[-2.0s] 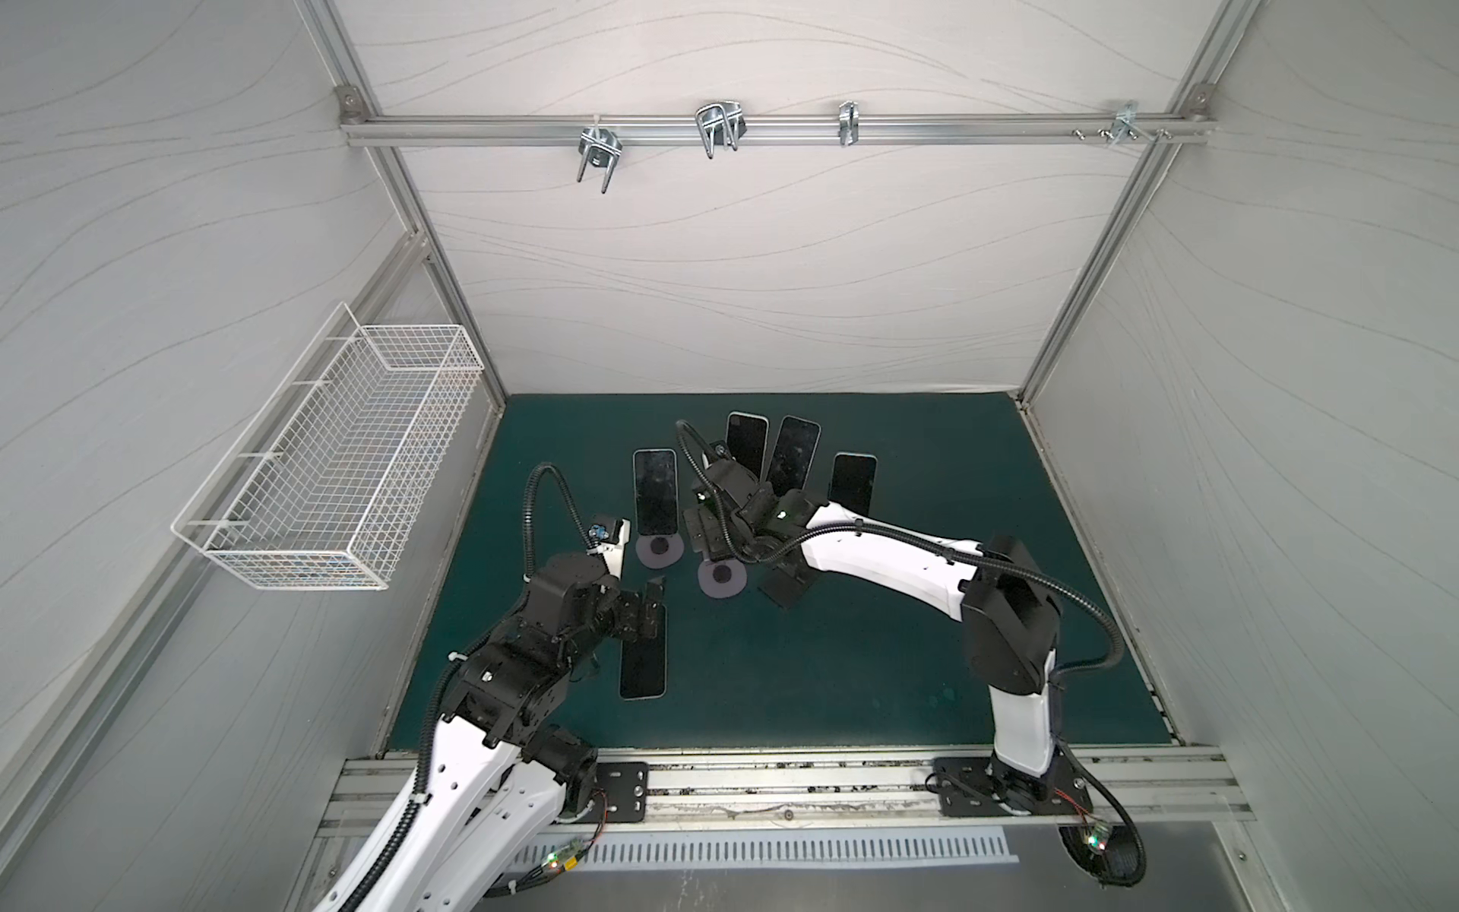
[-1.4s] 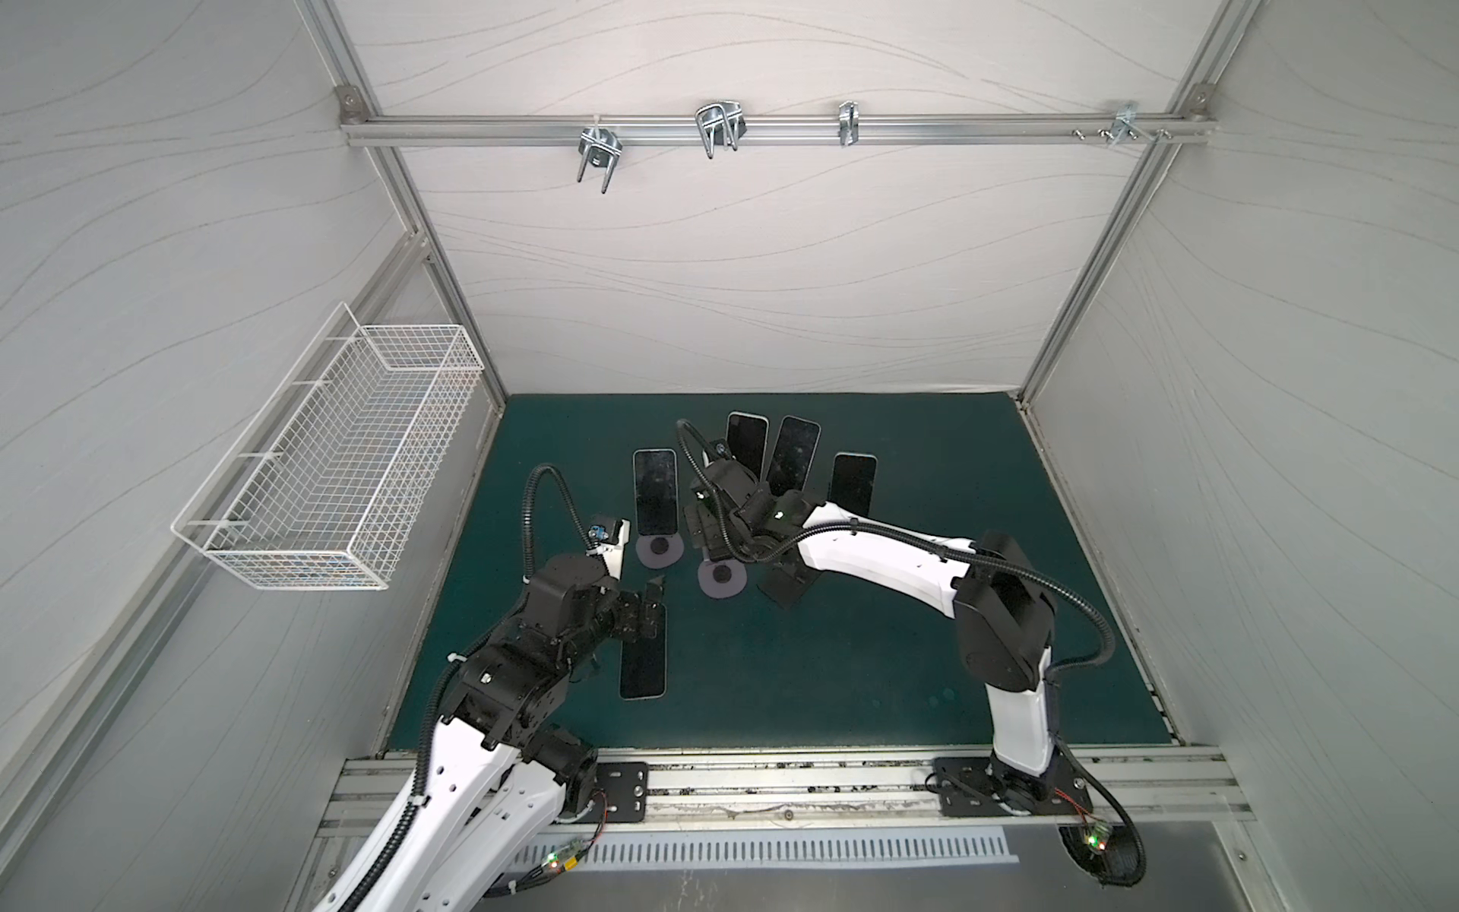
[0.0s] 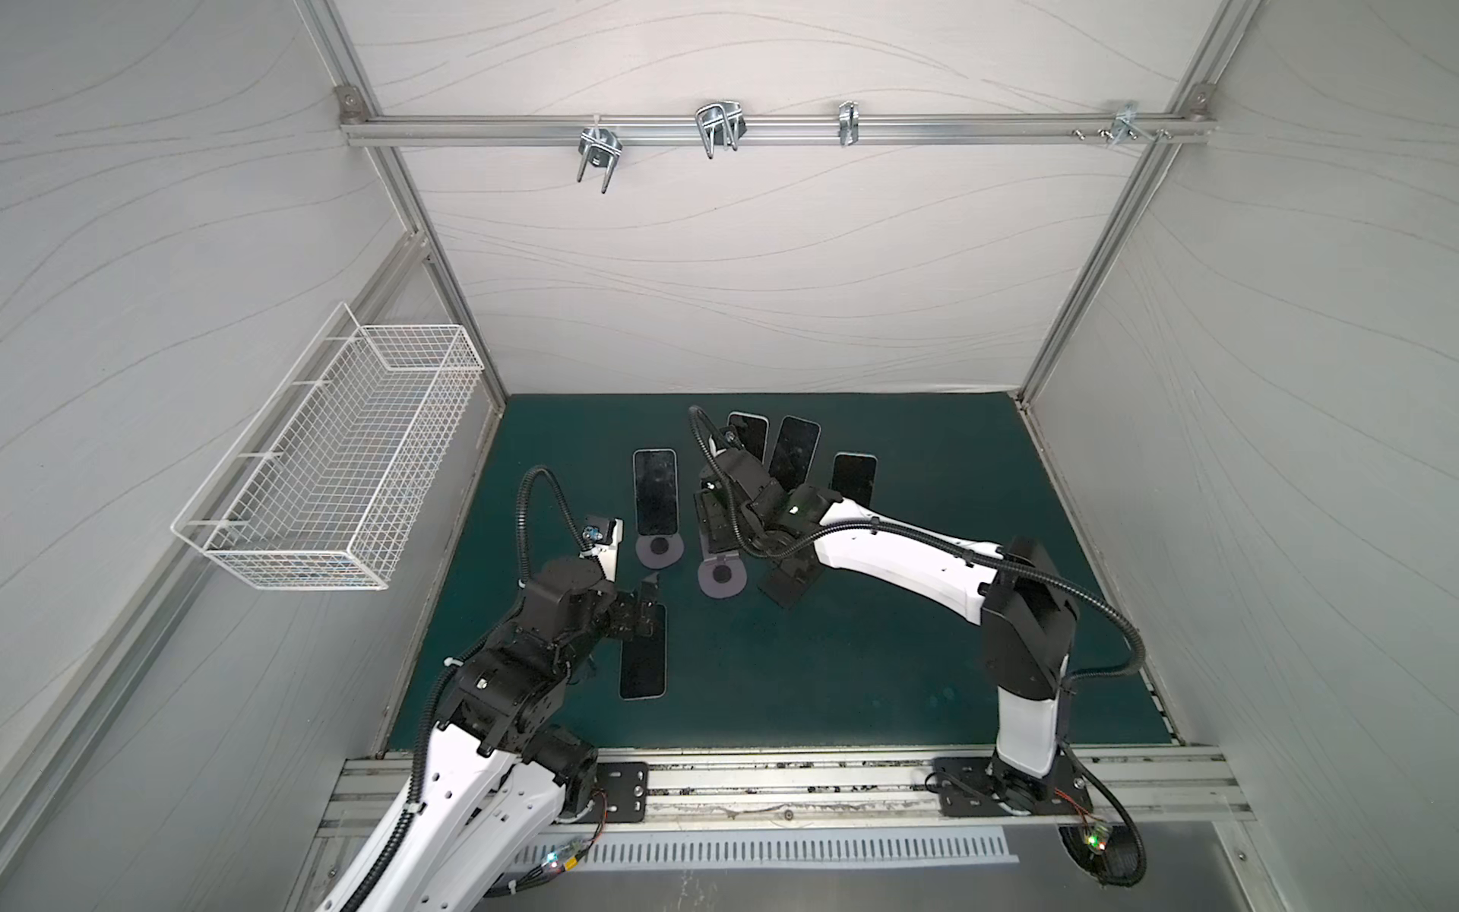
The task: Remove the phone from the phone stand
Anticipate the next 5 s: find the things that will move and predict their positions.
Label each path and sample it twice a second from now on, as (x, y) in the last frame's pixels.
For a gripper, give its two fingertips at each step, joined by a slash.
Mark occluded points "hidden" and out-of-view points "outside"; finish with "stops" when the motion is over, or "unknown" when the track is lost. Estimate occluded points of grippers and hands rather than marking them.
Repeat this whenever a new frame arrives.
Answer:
black smartphone: (718, 513) (725, 518) (733, 575) (736, 630) (724, 644) (709, 649) (700, 652) stops
left gripper: (654, 581)/(652, 627) (645, 574)/(643, 625) (632, 585)/(630, 637) (635, 621)/(631, 670) (638, 634)/(638, 678) (641, 640)/(645, 679) (642, 644)/(648, 680) (641, 645)/(645, 682) stops
right gripper: (695, 515)/(741, 511) (701, 520)/(750, 516) (708, 571)/(758, 567) (711, 620)/(763, 616) (699, 626)/(751, 623) (684, 622)/(736, 621) (674, 621)/(727, 621) (672, 625)/(727, 625) (670, 625)/(727, 625) (670, 611)/(731, 611) (670, 597)/(734, 597)

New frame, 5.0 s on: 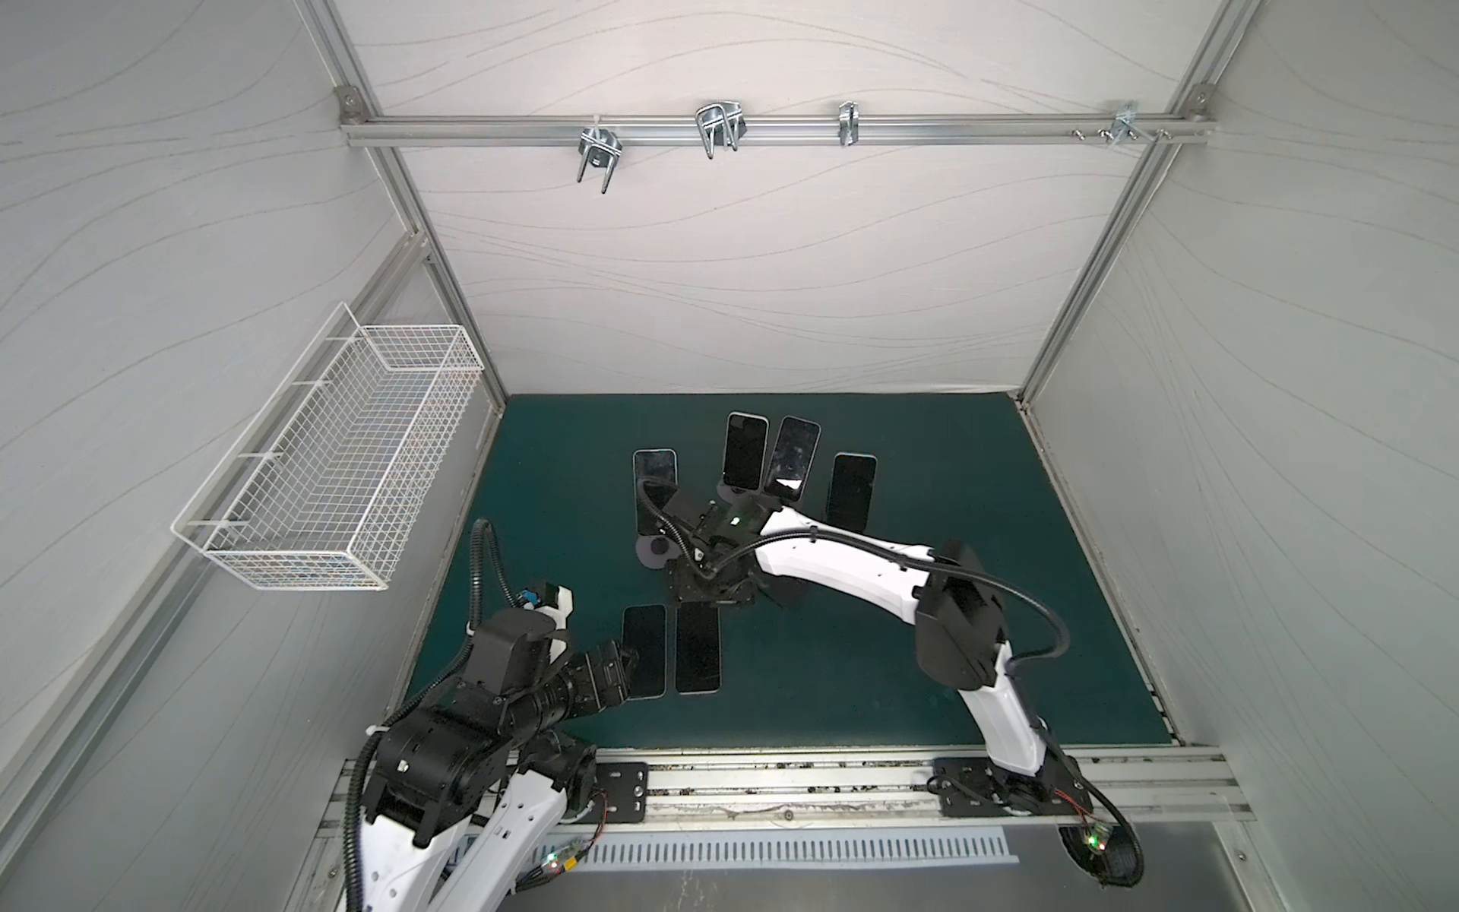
left gripper: (631, 650)/(636, 686) (660, 598)/(661, 633) (688, 547)/(685, 580) (714, 523)/(704, 551) (732, 519)/(714, 544) (734, 527)/(714, 547) (732, 526)/(712, 546) (726, 529)/(708, 546) (720, 528)/(707, 542) (720, 526)/(708, 538) (719, 512)/(707, 524)
right gripper: (670, 597)/(734, 597) (733, 578)/(776, 592) (796, 559)/(818, 586) (817, 554)/(832, 584) (808, 560)/(829, 587) (796, 572)/(825, 600) (788, 580)/(821, 606) (784, 592)/(811, 620) (793, 580)/(788, 625) (789, 574)/(784, 616) (783, 555)/(774, 597)

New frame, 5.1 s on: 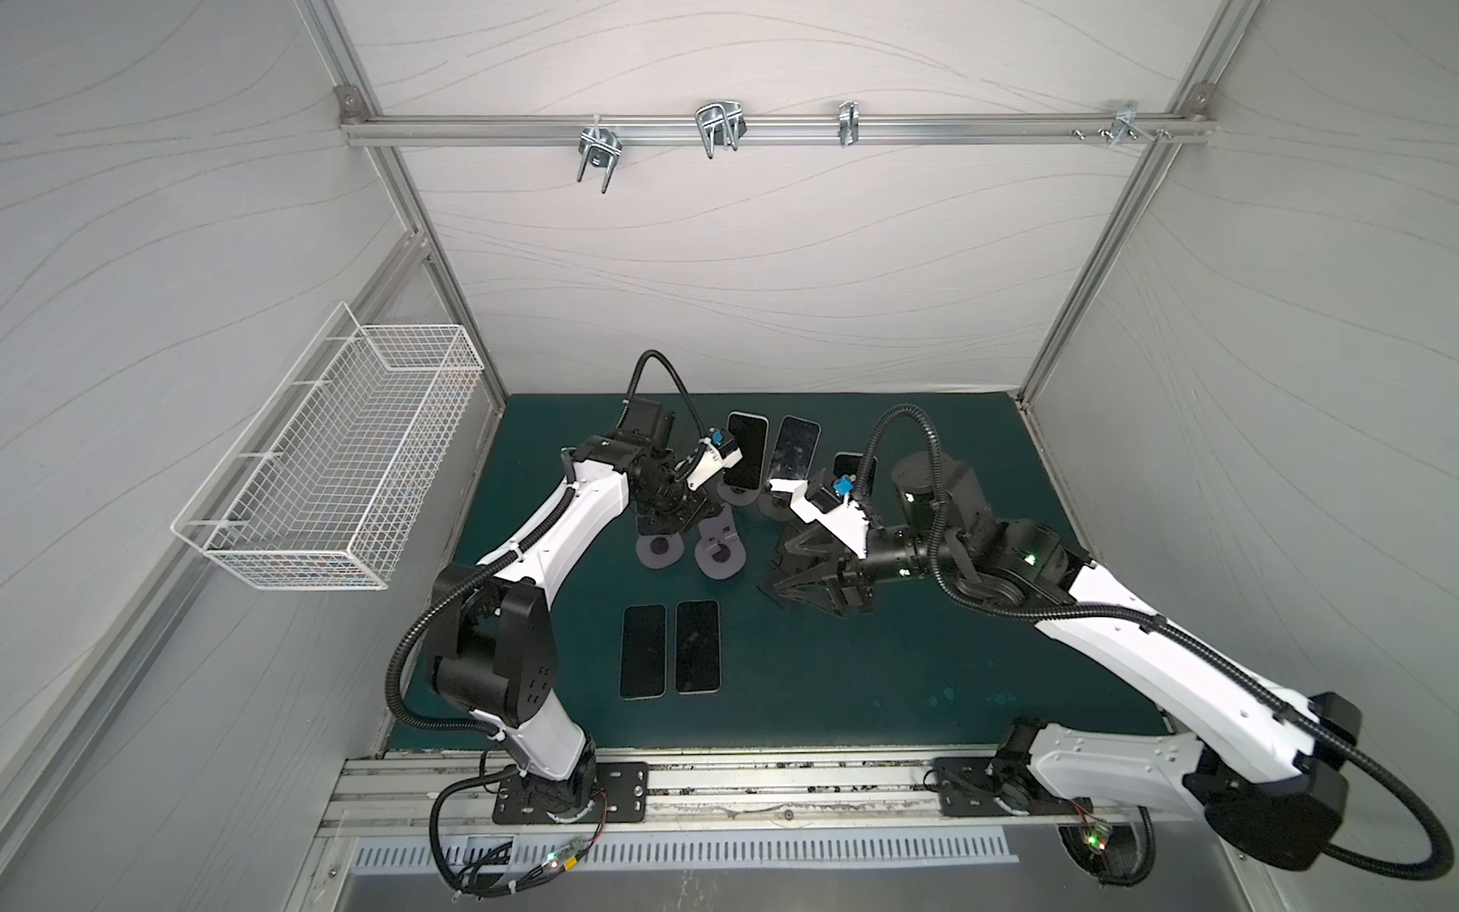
purple phone stand: (718, 543) (716, 531) (654, 487) (604, 467) (579, 483) (586, 502) stops
left gripper: (718, 506)/(707, 518) (709, 492)/(700, 504) (635, 451)/(630, 464) (580, 434)/(577, 447) (561, 453)/(556, 465) (571, 471)/(564, 482) (568, 477)/(561, 487) (570, 474)/(560, 489) (574, 461)/(555, 490) (573, 428)/(546, 469) (586, 417)/(557, 464)
right gripper: (782, 547)/(770, 591) (780, 534)/(770, 572) (780, 526)/(770, 567) (777, 524)/(768, 564) (767, 526)/(760, 564) (749, 520)/(740, 556) (733, 513)/(725, 543) (729, 502)/(719, 528) (733, 491)/(728, 517) (725, 501)/(716, 526) (717, 508)/(707, 534)

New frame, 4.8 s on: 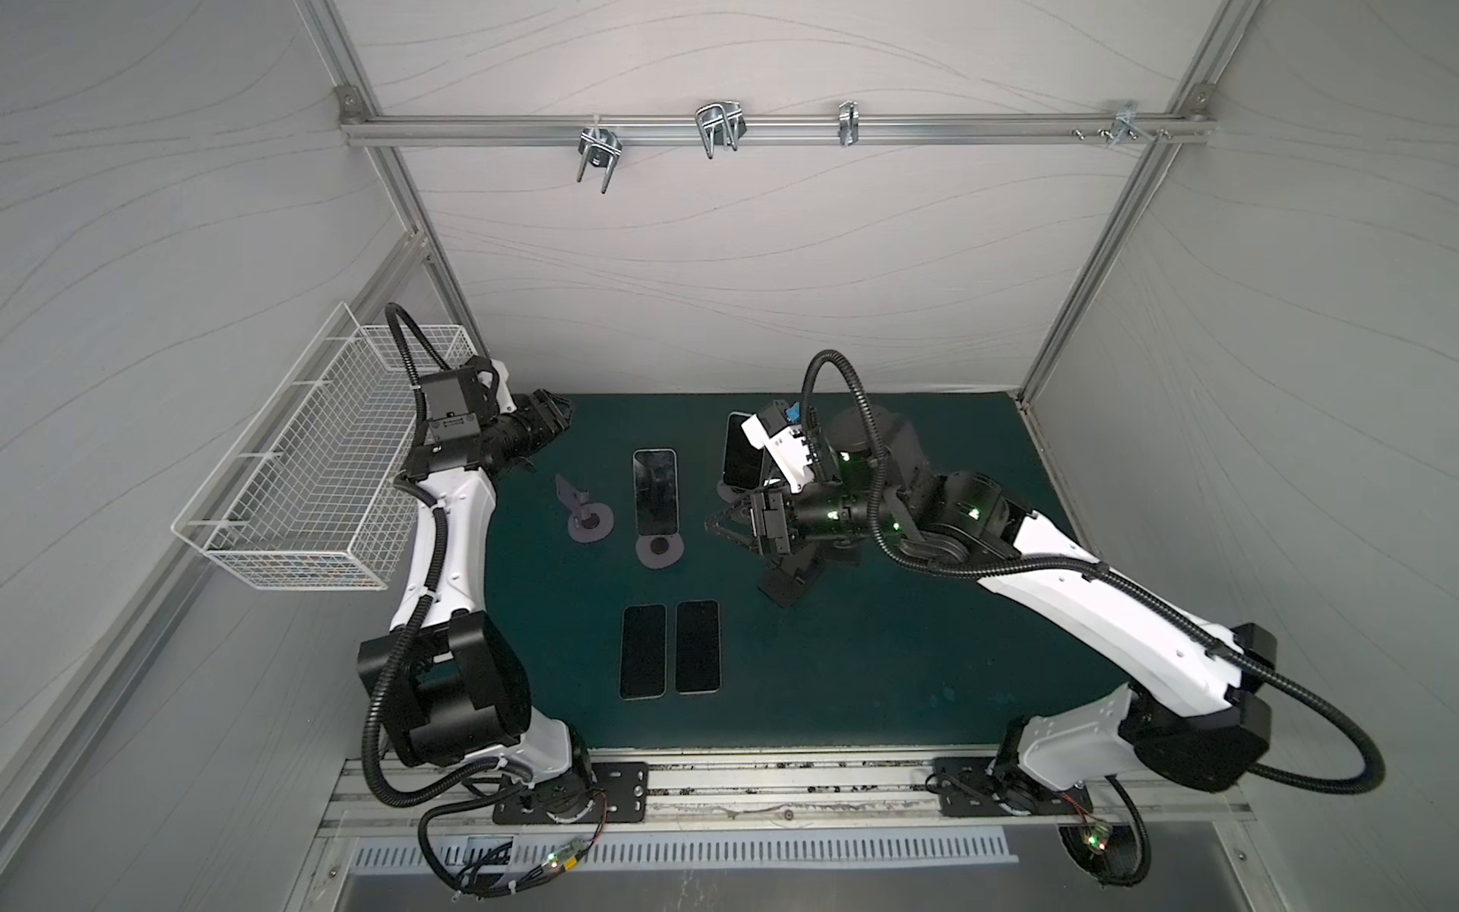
left gripper: (572, 408)/(540, 456) (610, 430)/(585, 473) (650, 462)/(633, 502) (658, 484)/(648, 523) (653, 477)/(647, 514) (660, 467)/(656, 502) (679, 466)/(671, 500) (683, 470)/(659, 496) (686, 474)/(645, 488) (691, 472)/(636, 479) (693, 472)/(634, 474)
right gripper: (720, 506)/(709, 531) (712, 508)/(704, 534) (704, 505)/(701, 530) (713, 490)/(719, 517) (729, 502)/(749, 534) (742, 511)/(768, 544) (755, 492)/(776, 519) (764, 505)/(793, 533) (764, 515)/(796, 543) stops

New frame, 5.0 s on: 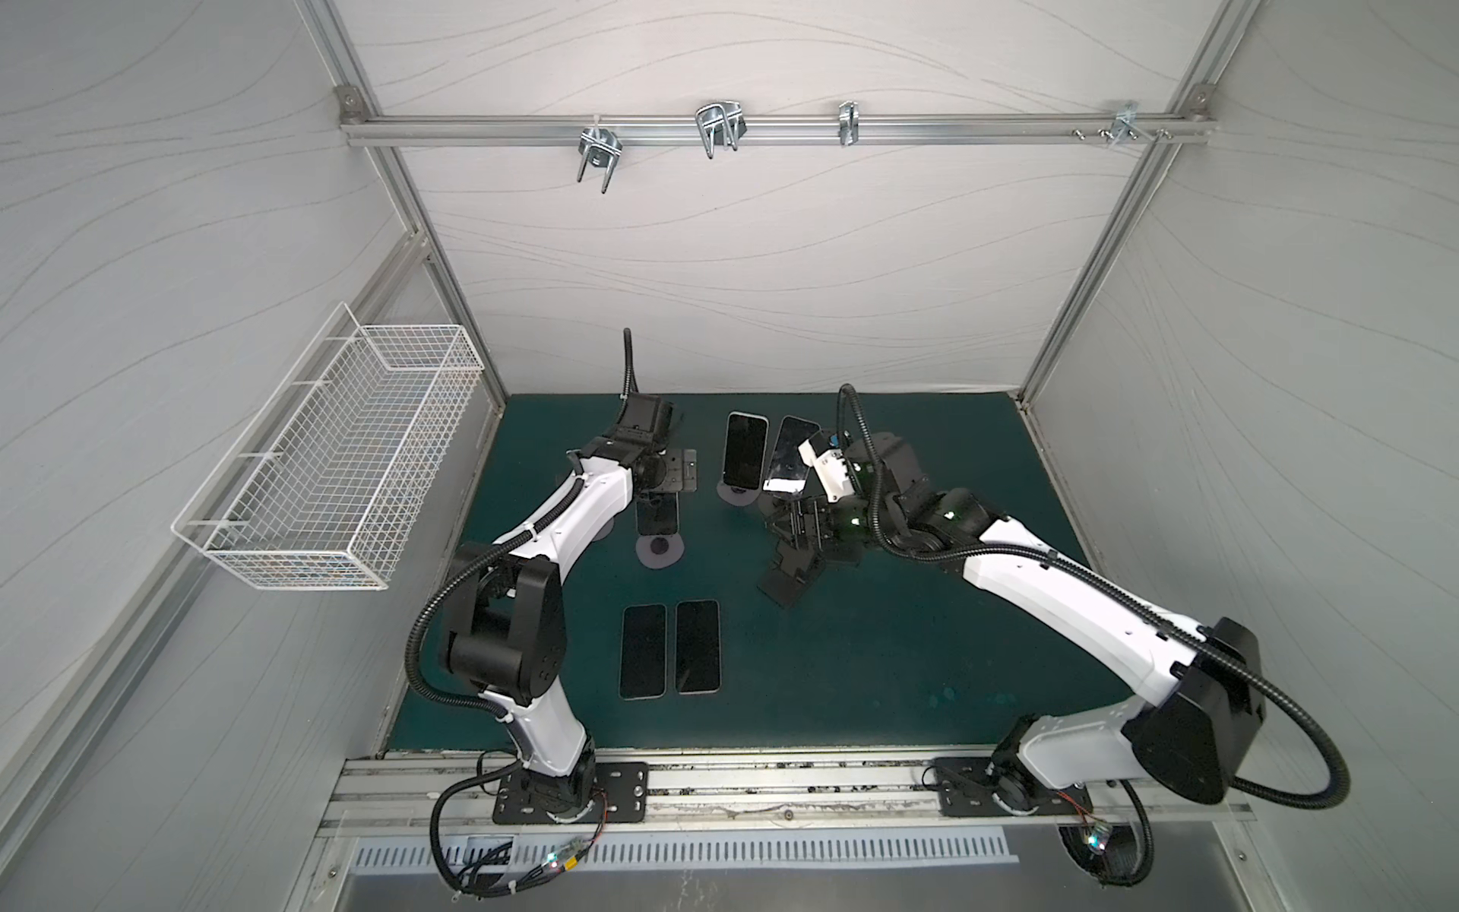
right gripper: (764, 520)/(796, 547) (759, 518)/(793, 545) (763, 513)/(794, 538) (766, 508)/(796, 531) (765, 504)/(795, 526) (764, 501)/(794, 523) (766, 497)/(794, 521) (770, 494)/(797, 519) (779, 489)/(803, 517) (790, 486)/(809, 514) (821, 489)/(833, 520)

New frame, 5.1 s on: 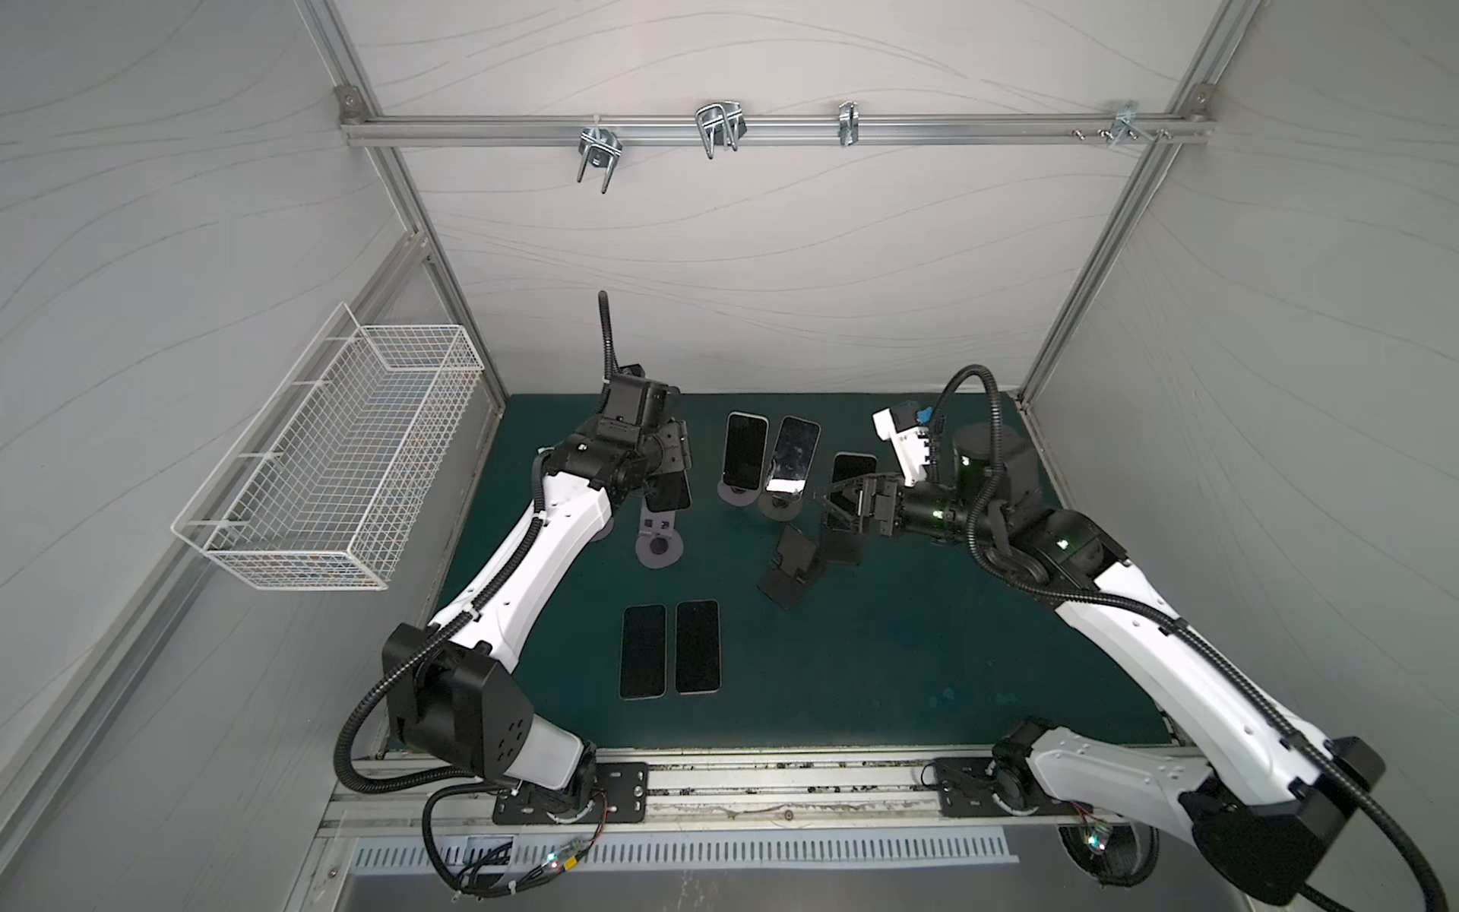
black smartphone: (666, 465) (675, 486) (706, 555) (740, 623) (756, 639) stops
left gripper: (689, 449)/(641, 454) (695, 467)/(650, 477) (728, 538)/(680, 543) (765, 606)/(715, 606) (781, 621)/(731, 618) (782, 626)/(731, 624) stops
right gripper: (830, 490)/(839, 522) (828, 499)/(839, 529) (835, 498)/(846, 528) (843, 499)/(854, 528) (846, 537)/(860, 567) (844, 576)/(862, 604) (840, 597)/(860, 622) stops

